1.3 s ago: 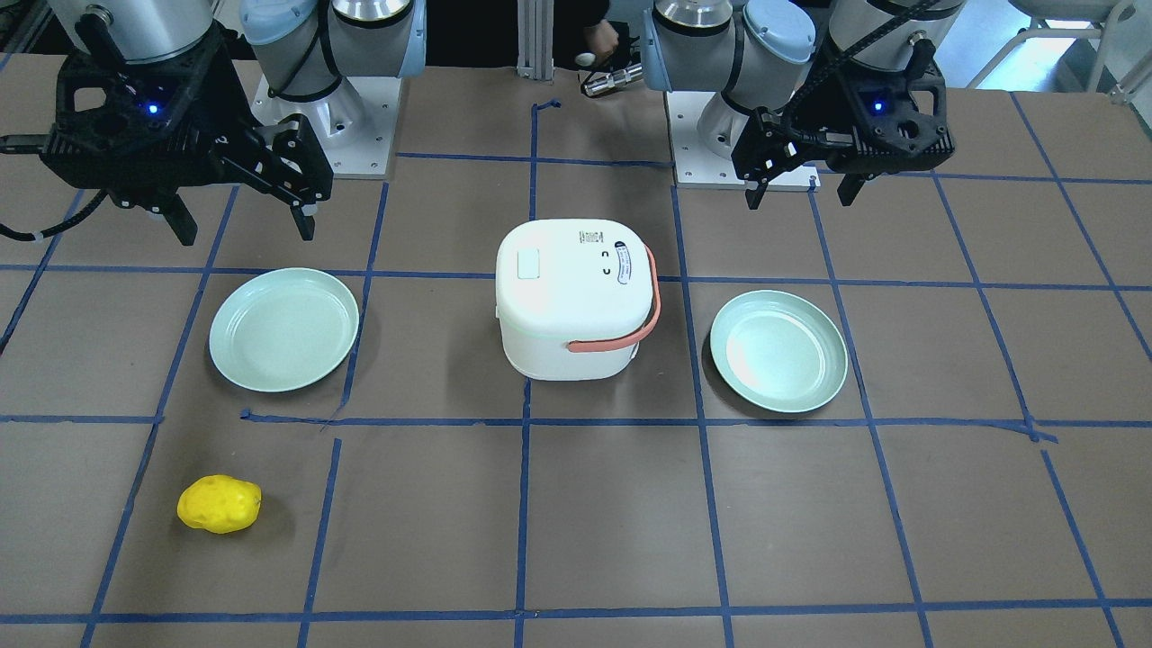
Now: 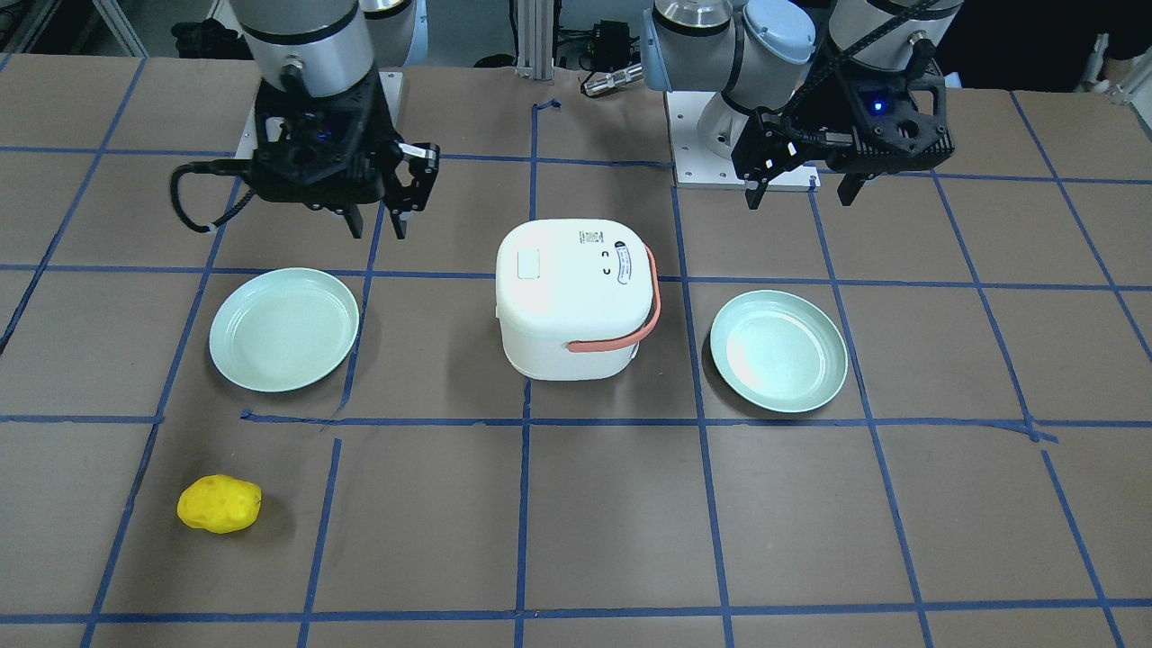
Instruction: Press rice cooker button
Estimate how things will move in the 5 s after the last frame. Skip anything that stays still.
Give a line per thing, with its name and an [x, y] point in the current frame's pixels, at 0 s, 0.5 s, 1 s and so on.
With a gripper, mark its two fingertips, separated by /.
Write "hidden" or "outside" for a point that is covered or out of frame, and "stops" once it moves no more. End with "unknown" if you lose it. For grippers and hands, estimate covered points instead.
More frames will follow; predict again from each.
white rice cooker lid: [574, 275] [574, 275] [574, 275] [574, 275] [574, 275] [574, 275] [574, 275] [574, 275] [574, 272] [605, 253] [641, 231]
robot's right gripper: [405, 231]/[346, 230] [475, 223]/[447, 224] [507, 246]/[494, 245] [514, 264]/[507, 263] [521, 270]/[519, 270] [528, 267]/[525, 267] [532, 263]/[530, 263] [532, 262]/[529, 262] [529, 262]/[521, 262] [508, 249]/[440, 246] [432, 247]/[339, 246]

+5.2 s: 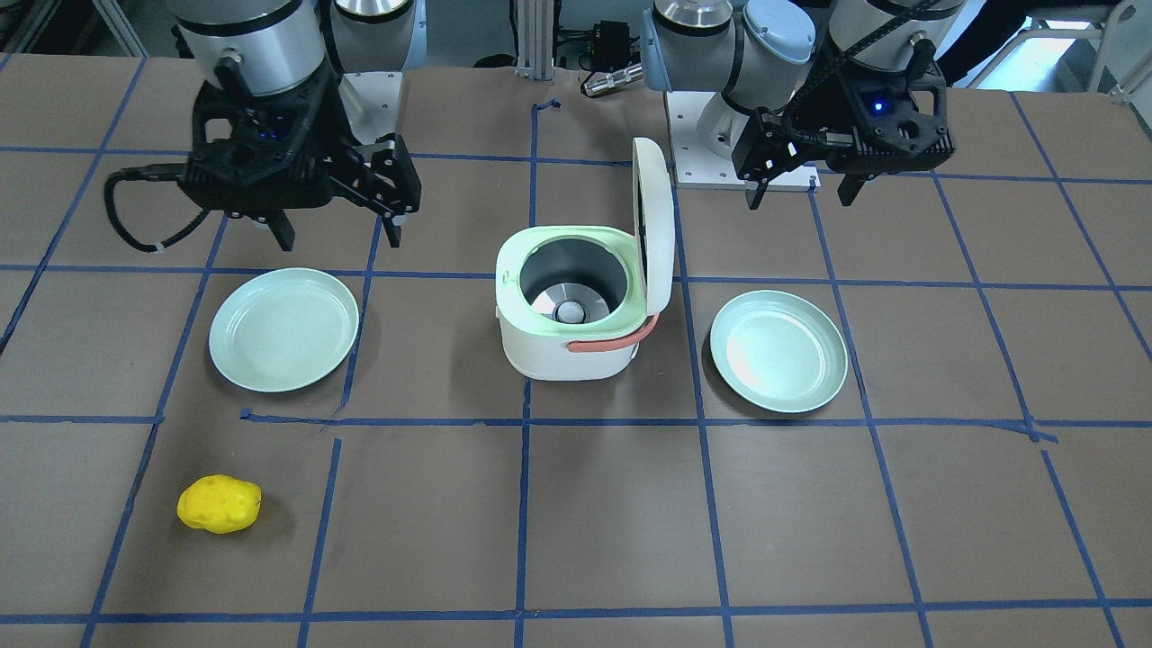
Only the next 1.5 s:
robot's right gripper: [394, 242]/[297, 244] [305, 234]/[196, 232] [293, 241]/[181, 238] [293, 242]/[182, 238]

